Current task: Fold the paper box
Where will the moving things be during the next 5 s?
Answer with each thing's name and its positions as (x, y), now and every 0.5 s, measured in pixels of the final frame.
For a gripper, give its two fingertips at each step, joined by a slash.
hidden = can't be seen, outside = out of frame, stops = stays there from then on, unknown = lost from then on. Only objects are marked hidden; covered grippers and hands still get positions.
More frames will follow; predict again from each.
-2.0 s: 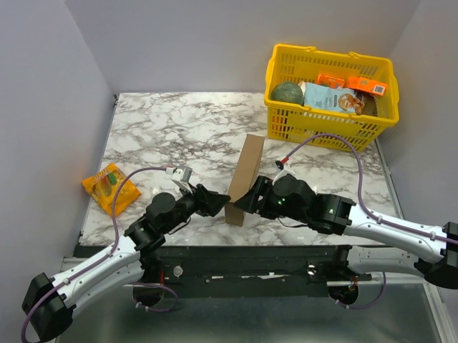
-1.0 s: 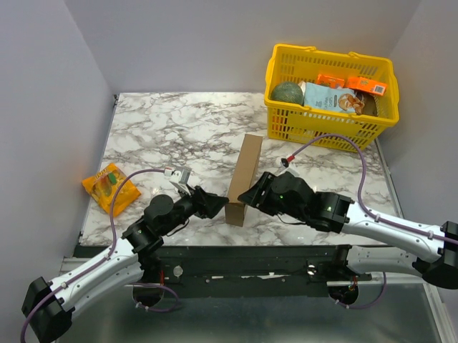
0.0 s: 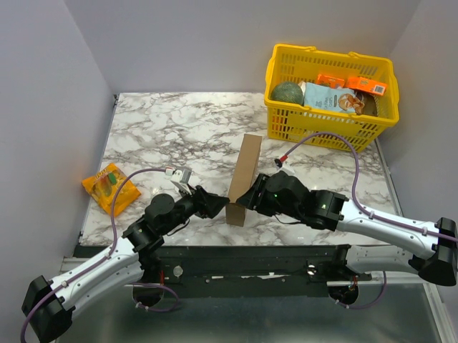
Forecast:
robot's right gripper: (238, 201)/(248, 204) (240, 201)/(247, 204) (240, 203)/(246, 205) (240, 203)/(245, 206) (239, 204)/(245, 207) (239, 206)/(245, 209) (248, 200)/(263, 196) (249, 206)/(259, 188) (242, 206)/(245, 191) (240, 205)/(241, 201) (244, 213)/(244, 213)

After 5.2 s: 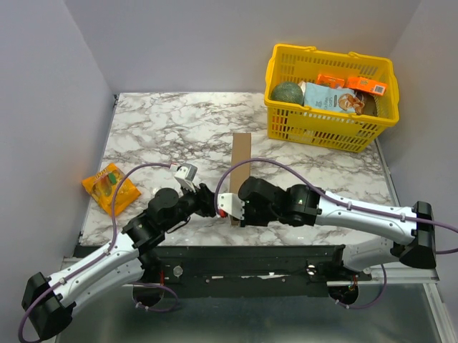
robot's left gripper: (218, 194)/(229, 198) (224, 191)/(234, 195) (225, 191)/(234, 194) (224, 192)/(234, 195) (224, 192)/(233, 195) (223, 193)/(233, 196) (222, 194)/(232, 197) (221, 196)/(230, 199) (226, 190)/(240, 194) (230, 189)/(240, 192) (232, 189)/(238, 192)
robot's right gripper: (246, 216)/(246, 216) (250, 189)/(265, 178) (248, 202)/(264, 200) (247, 195)/(262, 196) (249, 198)/(260, 200) (248, 197)/(262, 199) (249, 197)/(260, 199) (250, 198)/(255, 200) (251, 198)/(255, 200) (248, 198)/(252, 200) (247, 199)/(251, 201)

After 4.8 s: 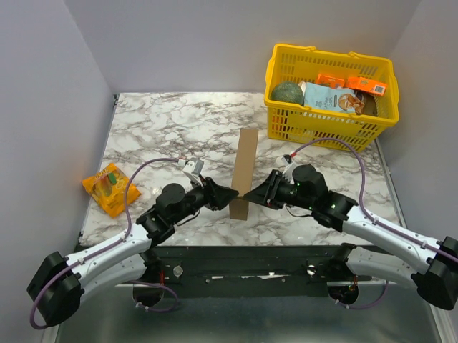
brown cardboard box: (244, 174) (248, 174) (251, 174) (242, 175) (241, 173) (246, 168) (248, 162) (245, 161) (241, 157) (234, 158) (233, 166)
robot's left gripper: (231, 190)/(238, 192) (233, 190)/(239, 192) (236, 190)/(241, 192) (247, 194)/(254, 198) (249, 188)/(259, 194) (237, 165)/(247, 170) (217, 144)/(232, 152) (194, 154)/(212, 164) (202, 143)/(217, 155) (202, 141)/(211, 147) (199, 152)/(209, 154)
robot's right gripper: (246, 198)/(250, 200) (247, 199)/(251, 201) (249, 198)/(263, 201) (275, 181)/(297, 181) (279, 182)/(301, 182) (276, 181)/(297, 181) (272, 179)/(296, 176) (267, 167)/(288, 161) (262, 166)/(279, 158) (260, 169)/(271, 162) (257, 179)/(270, 179)

